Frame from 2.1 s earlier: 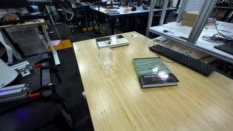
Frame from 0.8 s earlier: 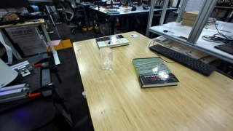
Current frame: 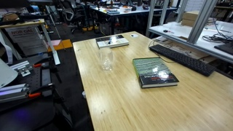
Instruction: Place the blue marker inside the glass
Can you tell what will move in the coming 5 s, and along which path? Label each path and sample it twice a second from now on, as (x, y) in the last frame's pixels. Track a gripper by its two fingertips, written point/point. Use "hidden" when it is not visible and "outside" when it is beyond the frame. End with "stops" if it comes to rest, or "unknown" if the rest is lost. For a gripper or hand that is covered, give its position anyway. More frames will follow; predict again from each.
black two-finger gripper: outside outside outside (100, 32)/(112, 32) (101, 38)/(112, 39) (101, 41)/(111, 41) (101, 41)/(111, 42) (101, 42)/(111, 43) (102, 43)/(113, 44) (104, 43)/(114, 44) (107, 44)/(115, 44)

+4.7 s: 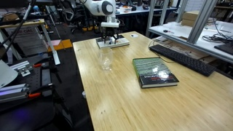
black two-finger gripper: (104, 44)/(115, 44) (108, 44)/(115, 44) (111, 44)/(114, 44) (111, 43)/(113, 43) (110, 42)/(113, 43) (109, 43)/(114, 42) (110, 41)/(116, 39) (108, 40)/(114, 38) (109, 41)/(114, 39) (111, 42)/(114, 41) (112, 42)/(115, 41)

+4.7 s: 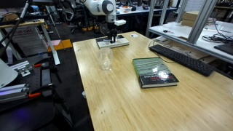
blue marker: (109, 41) (111, 40) (113, 39) (111, 38) (110, 38) (114, 39) (111, 39) (106, 39) (101, 39) (98, 42) (95, 44)
black two-finger gripper: (111, 43)/(114, 42) (113, 42)/(116, 41) (115, 41)/(117, 40) (112, 39)/(114, 39) (110, 39)/(112, 39) (114, 40)/(115, 39) (110, 39)/(112, 39) (104, 38)/(106, 38) (98, 37)/(100, 37) (95, 39)/(97, 39) (91, 43)/(94, 43)

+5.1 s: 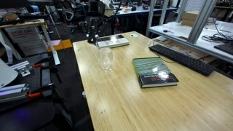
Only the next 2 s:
blue marker: (95, 45) (99, 49) (103, 54) stops
black two-finger gripper: (91, 43)/(93, 43) (93, 44)/(98, 44) (96, 45)/(103, 45) (94, 44)/(108, 44) (99, 40)/(117, 40)

